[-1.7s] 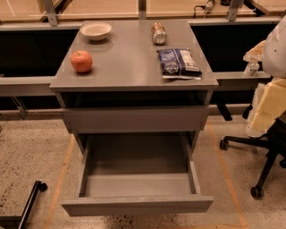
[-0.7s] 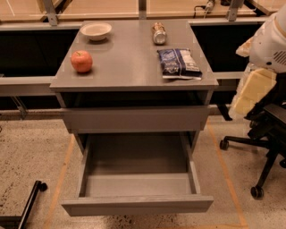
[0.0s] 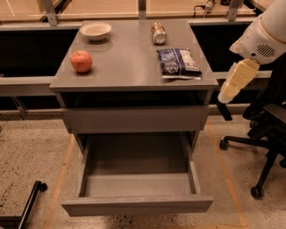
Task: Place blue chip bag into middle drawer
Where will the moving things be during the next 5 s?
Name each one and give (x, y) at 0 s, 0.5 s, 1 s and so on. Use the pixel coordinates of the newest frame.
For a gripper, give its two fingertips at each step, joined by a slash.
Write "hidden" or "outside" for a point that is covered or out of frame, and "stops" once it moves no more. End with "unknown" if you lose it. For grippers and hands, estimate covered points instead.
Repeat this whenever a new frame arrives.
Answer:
blue chip bag: (179, 64) (179, 64) (179, 64) (179, 64) (178, 64) (177, 63) (176, 63) (175, 61) (176, 58) (176, 54) (176, 69)
robot gripper with yellow fingers: (223, 100)/(231, 49) (212, 97)/(222, 53) (203, 92)/(212, 56) (196, 87)/(203, 58) (192, 83)/(197, 60) (182, 79)/(187, 59) (172, 76)/(177, 59) (173, 73)/(176, 61) (177, 67)/(177, 61) (178, 63)/(178, 57) (180, 78)/(179, 70)

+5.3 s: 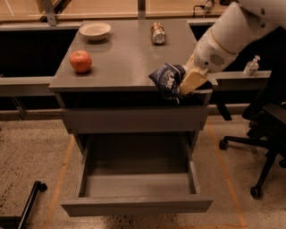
blue chip bag: (177, 82) (174, 102) (171, 121) (168, 137) (165, 147) (162, 156) (159, 163) (161, 166) (162, 169) (164, 174) (166, 180)
robot gripper with yellow fingers: (182, 91)/(181, 82) (179, 110)/(178, 101) (176, 129)/(175, 120) (173, 145)/(172, 136) (170, 155)/(169, 146) (167, 164)/(166, 157) (164, 171)/(163, 163) (164, 173)/(163, 166) (164, 175)/(164, 169) (165, 182)/(165, 171) (165, 189)/(166, 174)

